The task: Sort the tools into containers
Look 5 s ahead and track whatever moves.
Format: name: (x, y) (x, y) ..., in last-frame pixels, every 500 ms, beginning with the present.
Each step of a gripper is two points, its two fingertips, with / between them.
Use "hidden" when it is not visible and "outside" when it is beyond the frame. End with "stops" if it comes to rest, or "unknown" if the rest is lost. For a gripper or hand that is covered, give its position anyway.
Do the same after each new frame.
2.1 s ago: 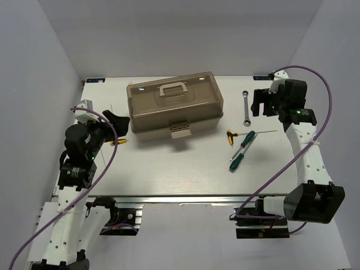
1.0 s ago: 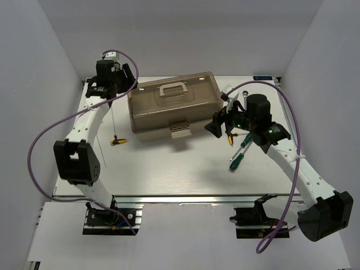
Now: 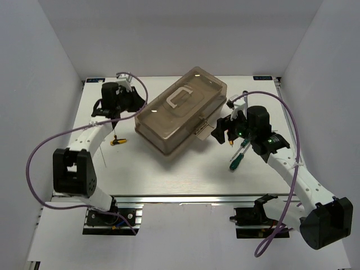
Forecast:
beige toolbox with translucent lid: (181, 113) (186, 117) (186, 117) (186, 117) (186, 117) (189, 117) (192, 117) (195, 118) (194, 118) (193, 118) (191, 118)
robot's left gripper: (146, 103)/(147, 103) (149, 121)/(151, 121) (149, 83)/(158, 82) (178, 91)/(189, 94) (153, 102)/(154, 102) (160, 126)/(161, 126) (167, 128)/(168, 128) (167, 126)/(168, 126) (152, 110)/(157, 109) (157, 104)/(164, 103) (172, 105)/(178, 105)
robot's right gripper: (212, 132)/(225, 125) (217, 131)/(231, 128) (216, 122)/(229, 122) (216, 113)/(228, 110) (209, 92)/(210, 92) (183, 90)/(191, 90) (184, 94)/(190, 95) (185, 101)/(194, 103) (179, 98)/(191, 103) (179, 98)/(189, 103) (179, 97)/(186, 103)

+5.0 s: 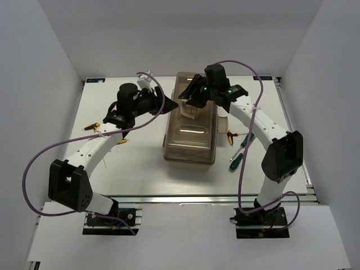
beige toolbox with translucent lid: (191, 118) (191, 118) (190, 118) (190, 118) (185, 117) (183, 115) (172, 112) (163, 111) (158, 111) stops
robot's left gripper: (172, 105)/(178, 105) (179, 106)/(185, 105) (188, 107)/(189, 107) (186, 105)/(188, 104) (182, 101)/(182, 101) (176, 98)/(176, 97) (143, 91)/(144, 91) (142, 93)/(143, 92) (141, 96)/(141, 95) stops
robot's right gripper: (179, 97)/(186, 103) (179, 98)/(185, 103) (178, 95)/(188, 101) (232, 87)/(243, 90) (219, 122)/(227, 124) (214, 126)/(217, 128) (214, 125)/(216, 127) (201, 114)/(207, 113) (189, 123)/(198, 122) (181, 132)/(189, 132) (181, 137)/(182, 137)

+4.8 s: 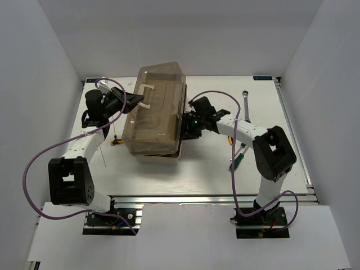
beige toolbox with translucent lid: (156, 113) (163, 109) (170, 107) (170, 106) (169, 106) (167, 108) stops
yellow T-handle hex key: (116, 132) (116, 132) (116, 132) (116, 132) (116, 132) (116, 132) (116, 132) (116, 132) (114, 133) (98, 111) (81, 79)
robot's left gripper: (142, 97)/(142, 97) (132, 94)/(132, 93) (126, 106)/(128, 102) (118, 116)/(125, 106) (107, 125)/(117, 115) (110, 134)/(119, 125) (108, 138)/(114, 134) (112, 138)/(116, 136) (112, 139)/(112, 139) (95, 114)/(95, 114) (88, 85)/(88, 85)
robot's right gripper: (178, 137)/(183, 138) (197, 129)/(198, 129) (216, 126)/(216, 126) (215, 124)/(215, 124) (215, 117)/(215, 117) (212, 117)/(216, 118) (211, 115)/(220, 114) stops

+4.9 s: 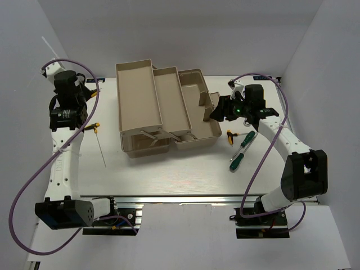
yellow T-handle hex key: (75, 78) (133, 85) (137, 96) (139, 100) stops
yellow and black T-handle hex key: (96, 138) (96, 138) (96, 138) (96, 138) (96, 138) (96, 137) (97, 135) (95, 116) (99, 90) (124, 73) (140, 93)
robot's left gripper: (83, 88)/(83, 88) (133, 95)/(136, 93) (116, 98)/(116, 98) (90, 153)/(97, 144) (89, 146)/(98, 140) (89, 131)/(97, 127) (94, 128)/(94, 128) (94, 114)/(94, 114) (89, 80)/(89, 80) (128, 65)/(128, 65) (132, 89)/(143, 86)
robot's right gripper: (210, 116)/(219, 114) (213, 117)/(222, 115) (212, 119)/(222, 116) (211, 126)/(221, 121) (210, 128)/(219, 122) (212, 121)/(220, 115) (212, 119)/(221, 114) (212, 119)/(221, 113) (218, 115)/(221, 114) (219, 120)/(226, 116) (233, 118)/(244, 116)

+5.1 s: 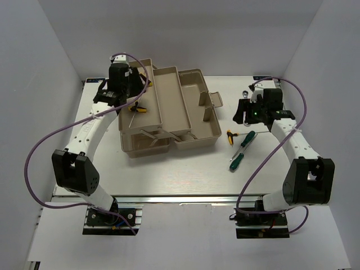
silver wrench: (246, 108) (246, 108) (246, 108) (248, 108) (252, 112) (255, 116) (255, 117) (253, 114) (250, 109) (246, 104) (202, 98)
robot's left gripper: (132, 89)/(143, 86) (128, 85)/(143, 80) (129, 103)/(144, 97) (129, 106)/(143, 100) (126, 108)/(140, 101) (127, 110)/(141, 104) (127, 110)/(141, 103) (127, 110)/(141, 103) (126, 110)/(140, 103) (126, 110)/(140, 104) (130, 108)/(144, 102)
robot's right gripper: (234, 119)/(245, 118) (239, 118)/(250, 119) (242, 104)/(252, 104) (247, 110)/(252, 110) (250, 114)/(253, 113) (254, 120)/(261, 118) (254, 119)/(257, 119) (252, 120)/(254, 119) (248, 115)/(250, 115) (246, 107)/(248, 107) (203, 97)/(205, 97)

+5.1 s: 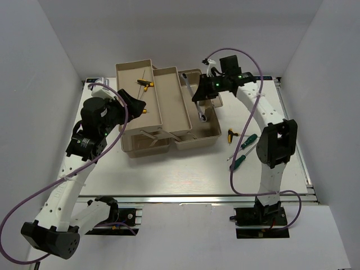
yellow T-handle hex key: (245, 136) (245, 136) (245, 136) (245, 136) (245, 136) (245, 132) (247, 124) (246, 90) (172, 67) (141, 77) (141, 85)
silver wrench: (193, 97) (202, 102) (193, 120) stops
robot's left gripper: (131, 108)/(144, 102) (139, 108)/(153, 104) (150, 106)/(163, 103) (153, 105)/(160, 104) (148, 106)/(156, 105) (145, 109)/(153, 107) (143, 110)/(151, 108) (141, 110)/(149, 108) (121, 110)/(130, 106) (115, 113)/(123, 110) (118, 113)/(126, 109)
robot's right gripper: (194, 99)/(196, 99) (201, 104)/(203, 104) (196, 106)/(206, 104) (241, 121)/(245, 114) (238, 135)/(241, 122) (232, 137)/(234, 127) (236, 129)/(236, 128) (239, 80)/(239, 80) (164, 54)/(165, 53) (141, 62)/(141, 62) (142, 77)/(142, 77)

